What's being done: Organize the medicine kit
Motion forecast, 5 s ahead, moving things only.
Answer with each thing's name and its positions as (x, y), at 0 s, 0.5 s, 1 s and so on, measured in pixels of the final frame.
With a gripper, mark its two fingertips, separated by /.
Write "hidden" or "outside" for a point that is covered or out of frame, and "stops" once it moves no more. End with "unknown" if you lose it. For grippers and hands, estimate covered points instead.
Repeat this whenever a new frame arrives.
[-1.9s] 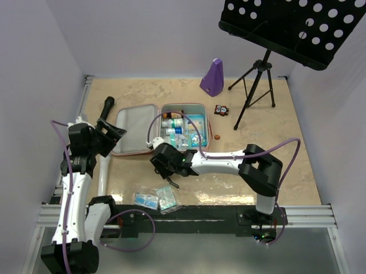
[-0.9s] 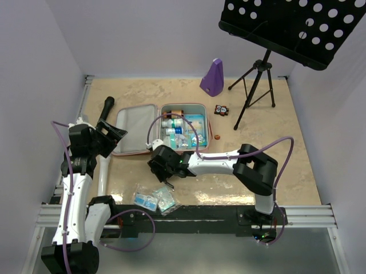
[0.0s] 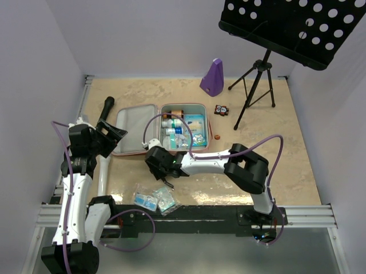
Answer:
black-handled scissors: (162, 177) (162, 177) (162, 177) (163, 178) (165, 180) (171, 160) (180, 136) (191, 118) (190, 123) (191, 130) (191, 131)
robot's right gripper: (156, 173)/(164, 167) (155, 175)/(163, 169) (155, 174)/(160, 171) (156, 174)/(160, 171) (159, 176)/(163, 173) (161, 170)/(165, 168) (176, 126)/(181, 125) (189, 113)/(194, 113) (189, 116)/(194, 116) (188, 125)/(192, 125) (185, 123)/(195, 123)

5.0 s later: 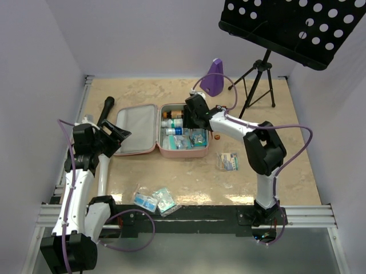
black-handled scissors: (191, 131) (191, 131) (191, 131) (191, 132) (191, 135) (191, 138) (191, 141) stops
pink medicine case: (162, 130) (162, 130) (162, 130) (162, 130) (162, 133) (162, 135) (162, 138) stops
robot's left gripper: (121, 144)/(130, 133) (120, 145)/(129, 133) (120, 148)/(130, 136) (121, 147)/(130, 135) (121, 149)/(131, 137) (121, 151)/(131, 139) (119, 152)/(129, 141) (115, 151)/(127, 138) (133, 169)/(139, 155) (133, 154)/(135, 144) (132, 153)/(133, 144)
robot's right gripper: (185, 124)/(194, 124) (153, 155)/(162, 148) (159, 197)/(168, 186) (165, 166)/(177, 159) (183, 142)/(191, 140) (189, 148)/(195, 147) (188, 158)/(194, 156) (185, 157)/(196, 154) (179, 149)/(190, 146) (180, 150)/(191, 147) (182, 152)/(193, 148)

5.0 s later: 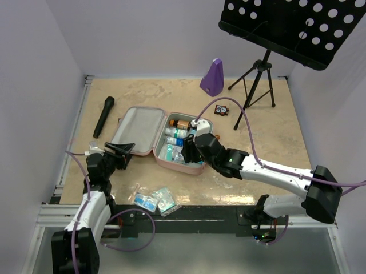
pink medicine case: (162, 139) (162, 136) (161, 133) (163, 130) (166, 129) (169, 129) (172, 129) (175, 130) (178, 132) (181, 132) (182, 132)
robot's left gripper: (132, 154)/(133, 144) (131, 151)/(133, 149) (130, 143)/(130, 143) (138, 136)/(138, 136) (141, 138)/(141, 138) (143, 134)/(143, 134) (146, 134)/(146, 134) (146, 136)/(146, 136) (142, 132)/(145, 132) (122, 125)/(140, 119) (139, 99)/(158, 92)
robot's right gripper: (182, 152)/(192, 148) (181, 152)/(192, 148) (181, 152)/(192, 148) (170, 140)/(184, 137) (152, 116)/(167, 114) (132, 97)/(149, 96) (130, 98)/(148, 97) (133, 100)/(147, 99) (142, 101)/(144, 101) (151, 105)/(153, 105) (155, 107)/(157, 106)

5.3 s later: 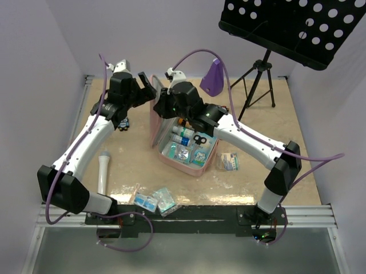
black-handled scissors: (197, 146) (197, 146) (196, 147) (195, 147) (188, 148) (172, 149) stops
pink medicine case: (182, 132) (178, 133) (175, 134) (172, 135) (165, 138) (154, 140) stops
robot's left gripper: (139, 98)/(156, 91) (152, 92)/(156, 91) (144, 94)/(146, 93) (138, 104)/(140, 103) (128, 110)/(130, 109) (120, 112)/(122, 111) (123, 114)/(125, 114) stops
robot's right gripper: (156, 107)/(158, 107) (152, 109)/(161, 108) (159, 106)/(172, 103) (175, 123)/(189, 120) (181, 129)/(195, 126) (195, 134)/(208, 133) (205, 129)/(218, 130) (212, 135)/(224, 137) (216, 135)/(227, 137) (218, 134)/(226, 136) (219, 135)/(223, 136)

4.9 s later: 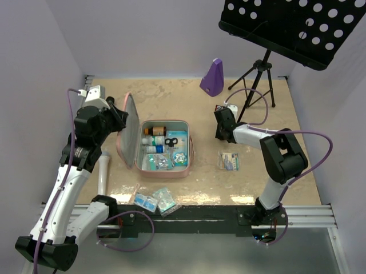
black-handled scissors: (172, 149) (172, 149) (172, 149) (172, 149) (172, 149) (172, 149) (176, 147) stops
pink medicine case: (154, 141) (154, 141) (154, 141) (154, 141) (155, 141) (156, 142) (161, 141) (164, 140) (166, 140) stops
robot's left gripper: (125, 113)/(127, 113) (126, 114)/(128, 113) (126, 114)/(128, 114) (126, 114)/(128, 114) (126, 115)/(128, 115) (131, 115)/(133, 115) (137, 114)/(139, 114) (138, 112)/(140, 112) (144, 111)/(146, 110) stops
robot's right gripper: (220, 135)/(224, 135) (218, 133)/(222, 134) (174, 129)/(179, 129) (167, 131)/(174, 130) (172, 132)/(181, 131) (188, 145)/(198, 143) (194, 140)/(205, 139) (166, 115)/(180, 114) (151, 121)/(165, 120) (148, 122)/(161, 121) (153, 124)/(166, 124)

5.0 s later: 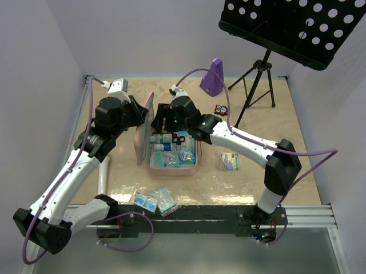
clear bag of cotton swabs: (228, 162) (228, 162) (228, 162) (228, 162) (228, 162) (227, 162) (219, 155) (192, 127) (163, 125) (154, 127) (145, 128)
robot's left gripper: (145, 110)/(147, 110) (143, 109)/(145, 109) (142, 110)/(144, 109) (142, 111)/(144, 111) (142, 111)/(144, 111) (142, 112)/(144, 111) (142, 112)/(144, 112) (143, 113)/(144, 112) (143, 113)/(144, 113) (138, 116)/(139, 115) (135, 116)/(137, 116)
robot's right gripper: (153, 124)/(166, 124) (161, 117)/(176, 117) (213, 141)/(228, 144) (215, 150)/(227, 153) (213, 157)/(224, 159) (215, 160)/(222, 161) (217, 151)/(217, 151) (192, 123)/(192, 123) (162, 121)/(162, 121) (148, 122)/(148, 122) (143, 125)/(143, 125)

